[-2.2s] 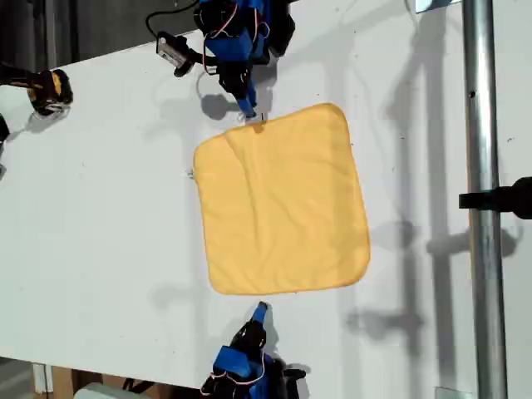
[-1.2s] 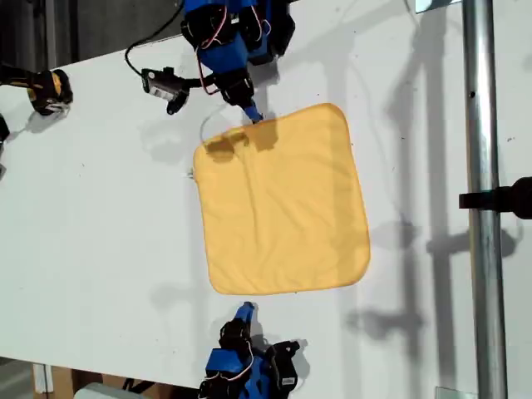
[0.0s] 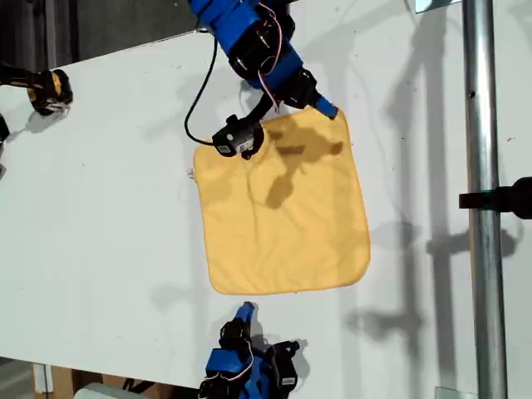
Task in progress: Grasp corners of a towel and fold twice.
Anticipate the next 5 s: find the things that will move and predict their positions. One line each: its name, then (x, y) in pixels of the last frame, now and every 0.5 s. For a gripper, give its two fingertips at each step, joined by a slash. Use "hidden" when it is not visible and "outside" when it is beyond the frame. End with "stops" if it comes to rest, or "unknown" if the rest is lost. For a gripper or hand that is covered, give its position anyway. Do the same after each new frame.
robot's left gripper: (254, 306)/(254, 306) (254, 306)/(254, 306) (254, 306)/(254, 306) (254, 306)/(254, 306) (257, 306)/(257, 306) (255, 311)/(254, 310) (289, 286)/(289, 285) (319, 270)/(315, 265) (324, 272)/(304, 248) (340, 277)/(321, 256) (349, 273)/(333, 257)
robot's right gripper: (306, 103)/(291, 128) (312, 104)/(293, 135) (314, 111)/(297, 138) (311, 115)/(301, 130) (314, 121)/(314, 121) stops

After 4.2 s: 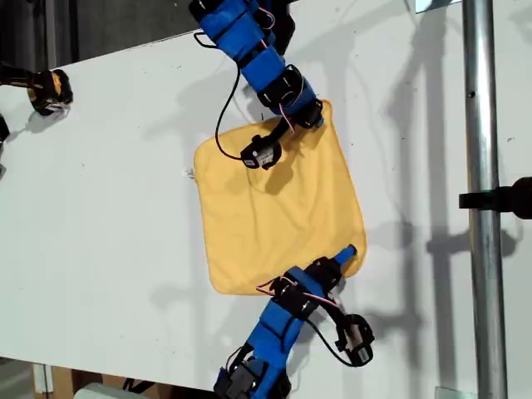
yellow towel: (278, 202) (278, 202) (278, 203) (281, 204) (281, 207) (269, 208) (257, 210) (236, 211) (232, 210) (236, 209) (237, 209)
robot's left gripper: (332, 275)/(313, 252) (343, 277)/(324, 256) (350, 272)/(346, 268) (352, 272)/(352, 271) (357, 286)/(356, 286) (331, 272)/(330, 272) (264, 279)/(264, 278) (217, 285)/(217, 285) (216, 291)/(216, 291) (242, 288)/(242, 288) (251, 289)/(251, 289)
robot's right gripper: (313, 123)/(313, 123) (313, 123)/(313, 123) (314, 123)/(314, 123) (315, 122)/(315, 122) (343, 117)/(342, 117) (314, 139)/(314, 140) (246, 144)/(246, 144) (189, 141)/(189, 141) (182, 145)/(182, 146) (224, 136)/(223, 136) (244, 137)/(244, 137)

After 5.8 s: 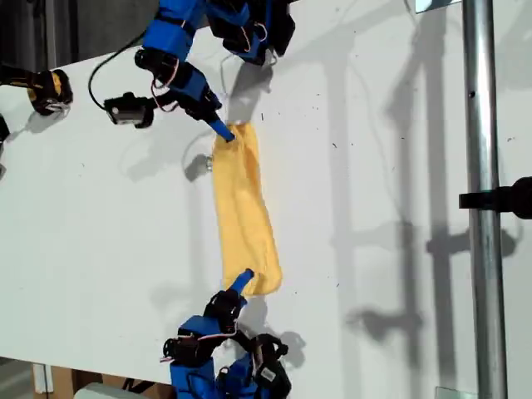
yellow towel: (244, 211) (247, 209) (247, 209) (247, 209) (247, 214) (247, 210) (249, 185) (256, 162) (254, 182) (251, 191) (252, 195)
robot's left gripper: (249, 305)/(228, 292) (250, 314)/(230, 306) (260, 304)/(240, 296) (271, 302)/(252, 292) (271, 302)/(253, 293) (274, 304)/(257, 295) (276, 304)/(259, 294) stops
robot's right gripper: (221, 109)/(197, 122) (227, 97)/(200, 104) (226, 96)/(197, 97) (232, 116)/(205, 116) (237, 134)/(213, 137) (234, 170)/(233, 171) (225, 123)/(225, 123) (246, 90)/(245, 90) (230, 168)/(229, 169) (230, 211)/(230, 211) (237, 210)/(215, 215)

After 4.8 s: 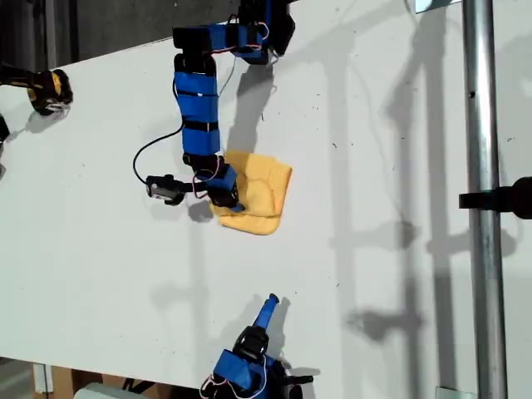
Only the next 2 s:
robot's left gripper: (278, 305)/(262, 295) (278, 305)/(263, 295) (278, 303)/(265, 295) (276, 299)/(268, 295) (276, 311)/(268, 305)
robot's right gripper: (240, 208)/(238, 209) (201, 218)/(184, 220) (221, 133)/(212, 134) (253, 107)/(251, 107) (261, 103)/(255, 104)

